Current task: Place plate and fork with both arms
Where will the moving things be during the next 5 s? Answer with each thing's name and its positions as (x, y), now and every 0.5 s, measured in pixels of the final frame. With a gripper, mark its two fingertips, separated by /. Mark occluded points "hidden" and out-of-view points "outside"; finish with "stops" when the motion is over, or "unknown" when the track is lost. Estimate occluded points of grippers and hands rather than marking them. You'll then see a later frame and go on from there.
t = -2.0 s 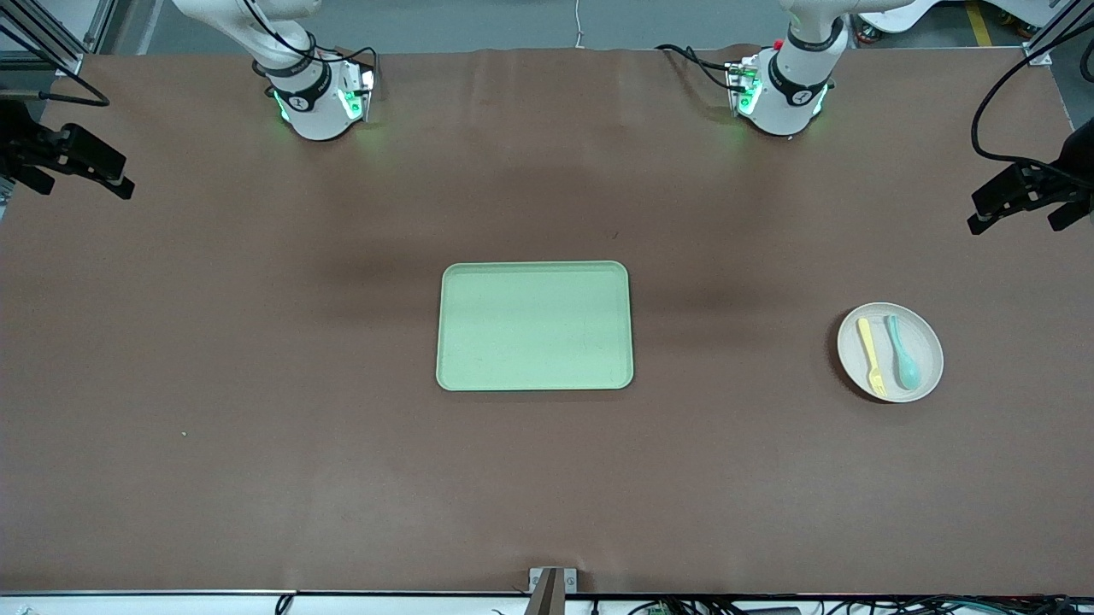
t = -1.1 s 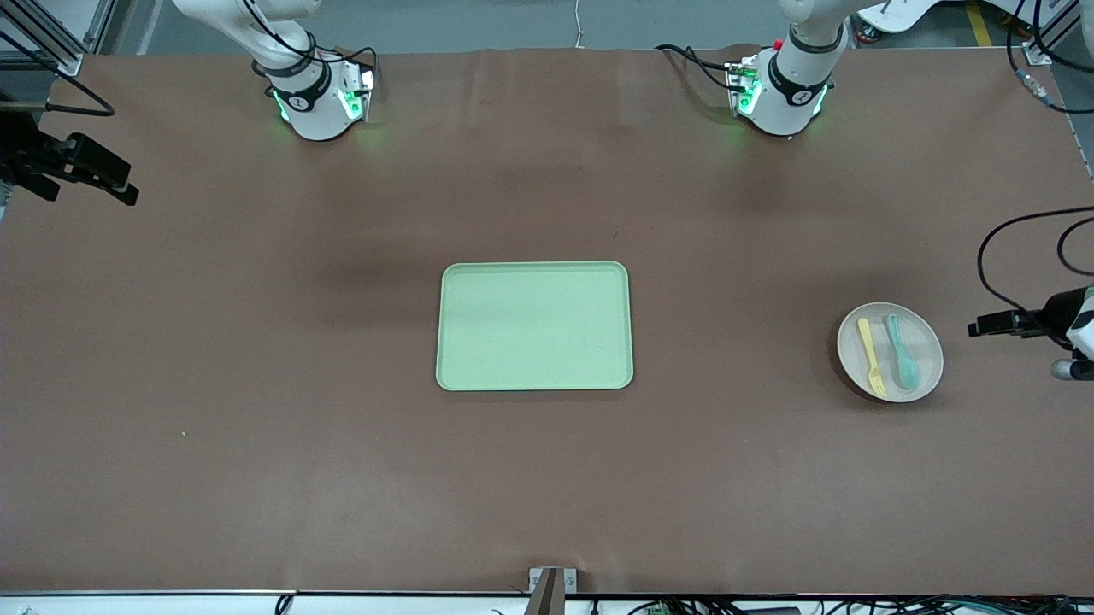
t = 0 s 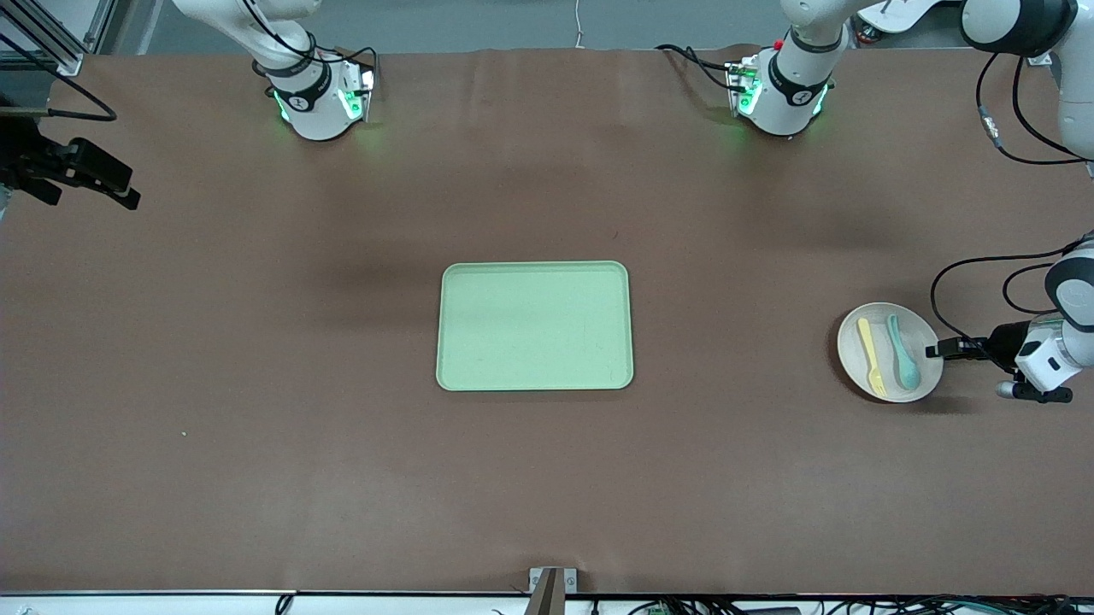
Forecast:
round beige plate: (891, 352) (891, 352) (892, 352) (894, 358) (879, 365) (857, 370) (746, 361) (648, 343) (592, 347) (569, 343) (568, 340)
yellow fork: (872, 355) (872, 355) (873, 357) (877, 363) (862, 370) (840, 375) (735, 366) (637, 348) (582, 353) (560, 349) (559, 346)
teal spoon: (903, 352) (903, 352) (904, 353) (906, 357) (891, 366) (870, 374) (762, 364) (664, 346) (608, 349) (586, 344) (584, 342)
robot's left gripper: (929, 354)/(946, 356) (935, 356)/(945, 357) (937, 357)/(942, 358) (940, 360)/(942, 360) (948, 373)/(949, 374) (911, 382)/(912, 383) (794, 374)/(796, 374) (702, 353)/(704, 353) (637, 353)/(639, 354) (615, 346)/(617, 346) (611, 340)/(613, 341)
robot's right gripper: (60, 198)/(133, 202) (60, 198)/(134, 202) (60, 199)/(134, 203) (60, 201)/(134, 205) (62, 202)/(135, 206) (62, 203)/(135, 207) (67, 206)/(140, 210) (68, 208)/(141, 211) (67, 210)/(140, 214) (134, 248)/(199, 247) (252, 284)/(311, 283)

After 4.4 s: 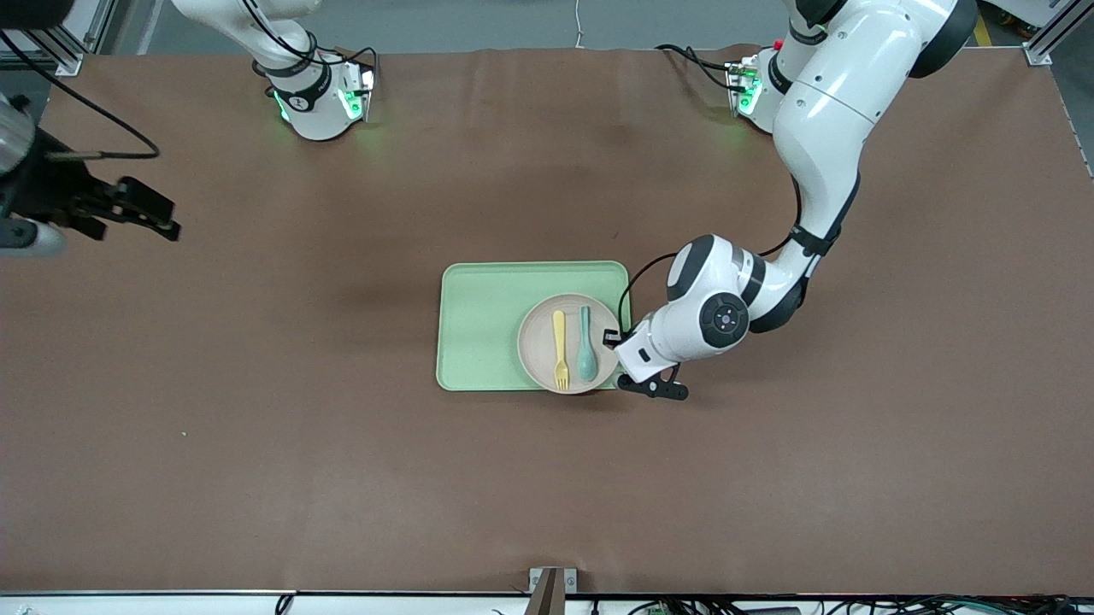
yellow fork: (561, 350) (559, 347) (558, 344) (557, 342) (557, 342) (557, 342) (557, 342) (557, 342) (556, 343) (532, 335) (506, 338)
robot's left gripper: (617, 348)/(619, 348) (612, 341)/(613, 341) (607, 338)/(617, 340) (605, 341)/(626, 345) (667, 373)/(708, 377) (820, 360)/(870, 355) (894, 284)/(958, 277) (906, 242)/(970, 235) (933, 229)/(1006, 229) stops
robot's right gripper: (104, 233)/(174, 234) (209, 277)/(269, 276) (345, 297)/(402, 295) (443, 314)/(496, 308) (497, 317)/(544, 314) (529, 322)/(563, 323) (539, 333)/(566, 335) (549, 334)/(567, 334) (553, 334)/(561, 335) (526, 322)/(535, 324) (475, 326)/(484, 328)

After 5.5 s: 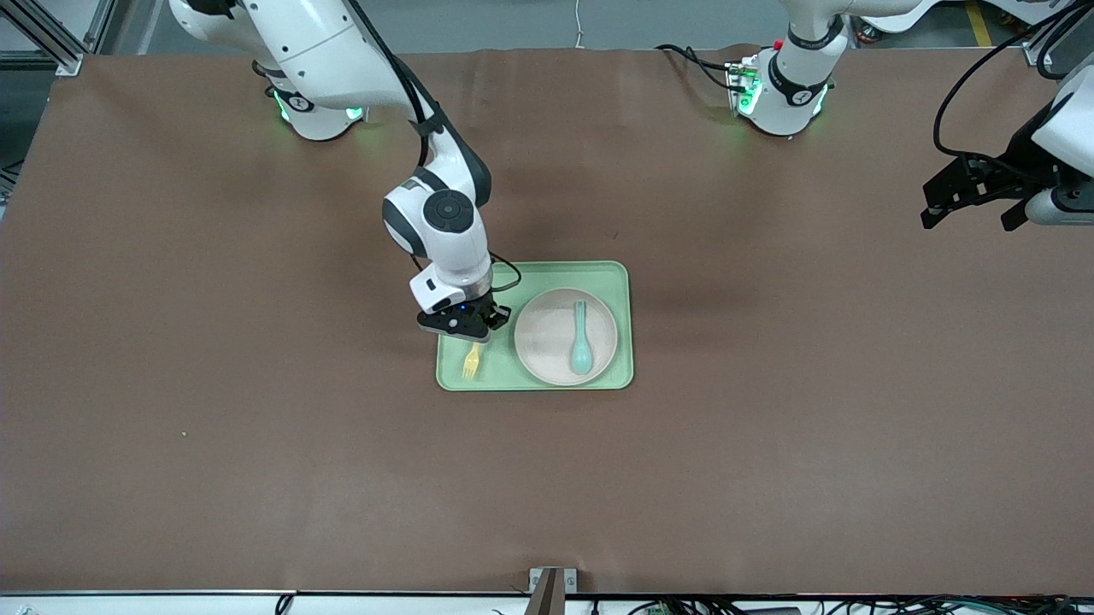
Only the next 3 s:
robot's right gripper: (475, 332)/(484, 334) (466, 328)/(496, 334) (423, 325)/(469, 338) (308, 314)/(361, 327) (123, 246)/(189, 251) (45, 210)/(118, 211) (24, 207)/(98, 205)

